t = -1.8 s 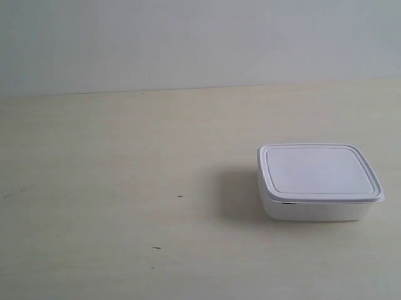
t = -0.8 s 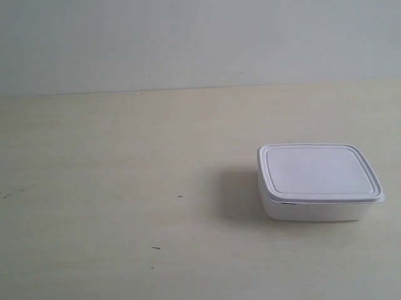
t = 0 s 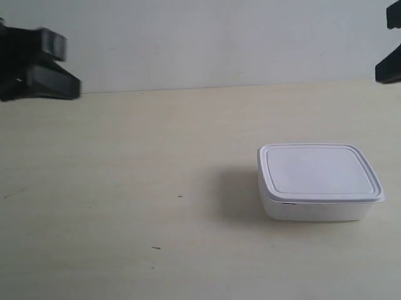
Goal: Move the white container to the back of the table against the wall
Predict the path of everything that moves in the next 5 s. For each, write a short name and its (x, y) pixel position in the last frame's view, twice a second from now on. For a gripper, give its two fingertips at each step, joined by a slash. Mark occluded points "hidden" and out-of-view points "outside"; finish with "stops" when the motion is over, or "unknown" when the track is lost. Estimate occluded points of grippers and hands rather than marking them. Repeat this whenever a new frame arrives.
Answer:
white lidded container: (319, 181) (319, 181) (319, 181) (316, 173) (312, 164) (306, 151) (295, 131) (288, 115) (282, 104) (280, 98) (278, 95)
left gripper: (80, 84)/(79, 94) (303, 187)/(300, 201) (363, 227)/(360, 241) (350, 208)/(348, 219) (338, 189)/(337, 198) (325, 170)/(324, 178) (310, 148)/(310, 156) (295, 122)/(295, 129) (283, 106)/(283, 111) (279, 100)/(279, 106) (279, 99)/(279, 105)
right gripper: (377, 69)/(377, 80) (374, 220)/(379, 232) (380, 232)/(384, 242) (365, 215)/(369, 224) (351, 198)/(354, 206) (336, 177)/(339, 184) (321, 152)/(323, 158) (307, 133)/(309, 138) (291, 118)/(292, 123) (285, 109)/(286, 115) (282, 110)/(283, 115)

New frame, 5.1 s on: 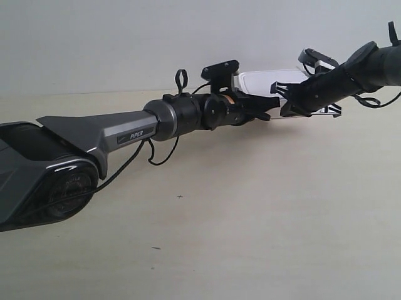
left gripper: (279, 99)/(279, 105) (279, 99)/(279, 105) (279, 100)/(279, 106) (289, 94)/(289, 101) (300, 88)/(299, 96) (299, 72)/(296, 84) (184, 76)/(180, 91) outside outside outside outside
right gripper: (281, 111)/(282, 116) (279, 101)/(281, 106) (281, 96)/(281, 101) (287, 93)/(289, 99) (294, 91)/(297, 98) (308, 80)/(312, 88) outside outside outside outside outside

